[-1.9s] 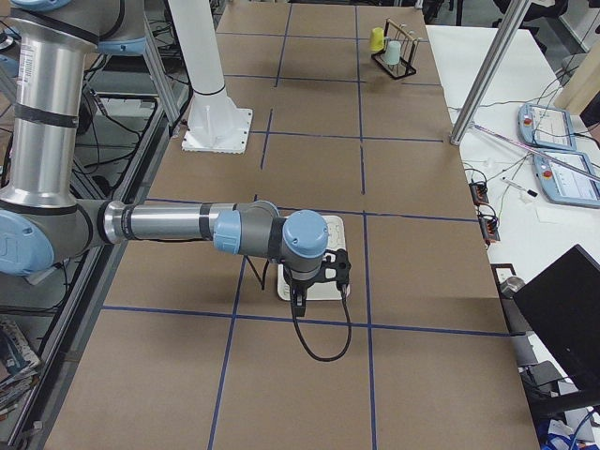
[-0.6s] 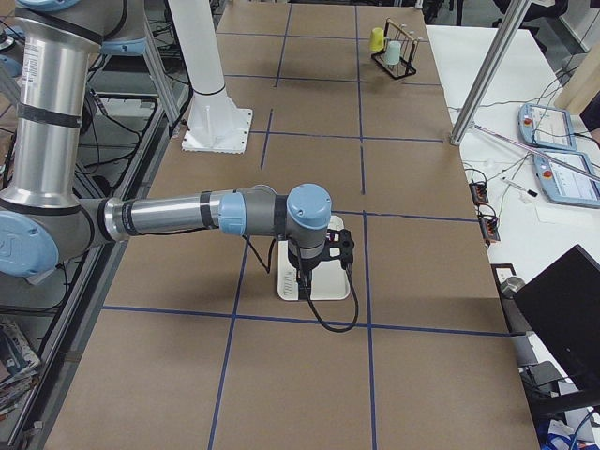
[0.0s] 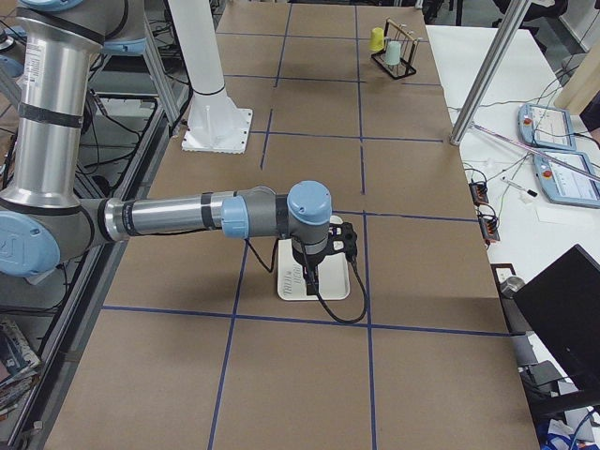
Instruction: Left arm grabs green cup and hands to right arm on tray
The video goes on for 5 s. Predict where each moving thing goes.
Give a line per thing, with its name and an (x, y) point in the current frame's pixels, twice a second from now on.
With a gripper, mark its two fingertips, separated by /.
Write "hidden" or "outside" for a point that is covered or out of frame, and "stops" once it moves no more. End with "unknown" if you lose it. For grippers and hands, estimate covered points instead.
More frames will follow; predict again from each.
pale green cup: (393, 53) (393, 53) (393, 53) (393, 53) (393, 53) (393, 53) (393, 47) (393, 34) (394, 21) (382, 27) (358, 55)
robot's left gripper: outside/(353, 4) (364, 18)/(371, 26) (379, 35)/(387, 44) (384, 40)/(392, 50) (388, 44)/(396, 54) (388, 47)/(395, 57) (387, 51)/(394, 60) (393, 45)/(398, 51) (394, 22)/(400, 27) (378, 21)/(385, 24) (352, 53)/(360, 56)
robot's right gripper: (308, 258)/(313, 289) (308, 253)/(314, 284) (308, 251)/(313, 282) (308, 250)/(313, 281) (306, 250)/(312, 281) (306, 250)/(311, 281) (305, 249)/(311, 280) (305, 249)/(310, 280) (304, 242)/(311, 273) (312, 213)/(322, 240) (316, 169)/(327, 194)

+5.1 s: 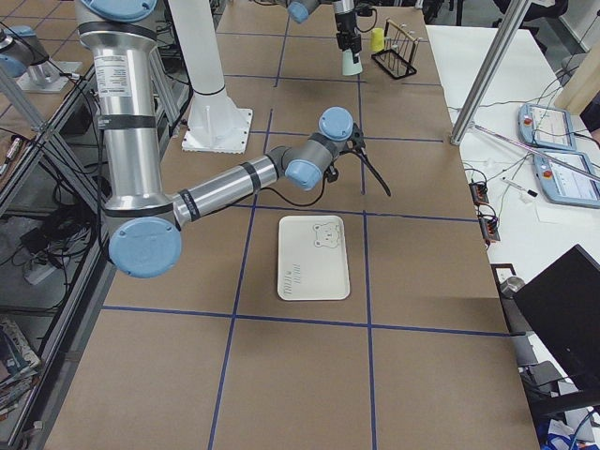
pale green cup: (352, 62) (340, 65) (331, 59) (322, 50) (317, 46) hidden hidden hidden hidden hidden (300, 34)
robot's left gripper: (347, 62)/(355, 64) (335, 73)/(343, 68) (327, 65)/(336, 56) (316, 61)/(326, 50) (304, 53)/(316, 41) (296, 50)/(308, 38) (292, 49)/(303, 37) (288, 50)/(300, 37) (288, 49)/(300, 36) (288, 47)/(300, 34) (287, 46)/(305, 29)
robot's right gripper: (316, 154)/(326, 178) (312, 105)/(316, 130) (304, 75)/(306, 102) (303, 40)/(302, 68) (304, 32)/(303, 59) (304, 26)/(302, 53) (300, 21)/(299, 47) (297, 20)/(296, 43) (295, 23)/(295, 37) (295, 28)/(295, 32) (294, 29)/(294, 30)

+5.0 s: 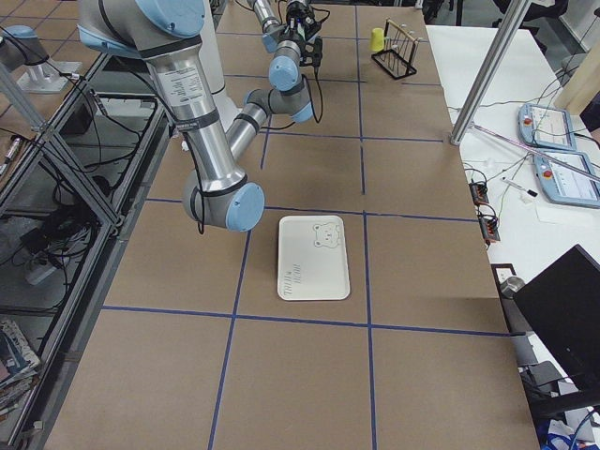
pale green cup: (300, 34) (301, 39) (302, 44) hidden hidden hidden hidden (333, 247) (329, 248) (324, 249) (319, 249)
robot's left gripper: (287, 46)/(305, 29) (288, 47)/(306, 30) (289, 47)/(306, 31) (293, 51)/(311, 34) (315, 63)/(331, 47) (330, 73)/(343, 60) (343, 74)/(352, 68) (350, 71)/(356, 70) (354, 64)/(360, 67) stops
robot's right gripper: (294, 29)/(294, 30) (294, 28)/(294, 29) (298, 36)/(298, 37) (309, 64)/(309, 65) (334, 117)/(334, 118) (346, 170)/(346, 171) (341, 215)/(341, 216) (328, 241)/(328, 242) (316, 235)/(316, 236) stops

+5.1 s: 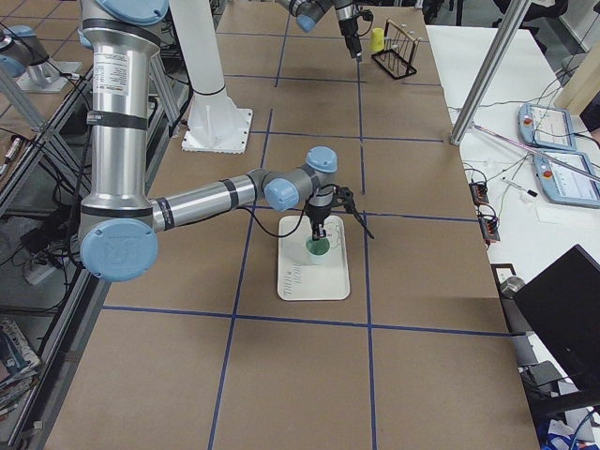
robot's left gripper: (352, 61)/(357, 64) (352, 61)/(357, 65) (348, 53)/(352, 57) (338, 24)/(336, 33) outside/(325, 1) outside outside outside stops
robot's right gripper: (315, 238)/(315, 240) (315, 230)/(317, 238) (322, 206)/(328, 228) (323, 223)/(330, 248) (314, 262)/(322, 291) (303, 274)/(308, 305) (299, 258)/(304, 289) (297, 261)/(302, 292) (299, 260)/(304, 291) (298, 262)/(304, 293) (298, 265)/(303, 297)

